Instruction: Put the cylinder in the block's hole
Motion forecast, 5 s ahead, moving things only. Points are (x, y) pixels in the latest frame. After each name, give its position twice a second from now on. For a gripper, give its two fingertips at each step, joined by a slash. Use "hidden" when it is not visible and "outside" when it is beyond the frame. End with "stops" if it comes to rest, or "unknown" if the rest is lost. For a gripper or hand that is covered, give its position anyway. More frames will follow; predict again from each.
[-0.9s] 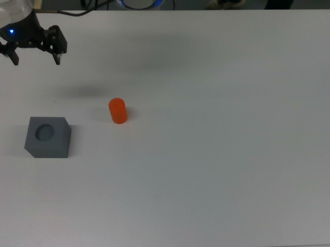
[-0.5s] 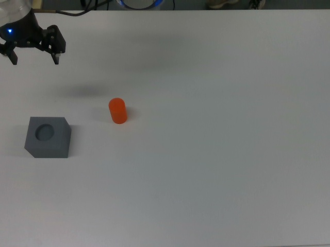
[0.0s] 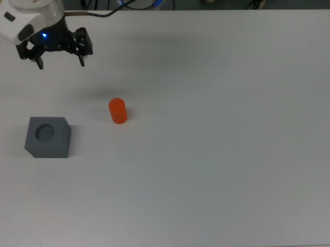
orange cylinder: (118, 111) (118, 111) (118, 111) (118, 111) (116, 113) (63, 113) (39, 120) (38, 124) stops
gripper: (44, 66)/(82, 64) (74, 74)/(109, 69) (106, 100)/(136, 93) (108, 109)/(137, 102) (113, 114)/(129, 110) (57, 114)/(77, 113) (29, 117)/(48, 118) (28, 123)/(47, 124) (22, 102)/(59, 102) (21, 78)/(59, 78) (19, 78)/(57, 78)

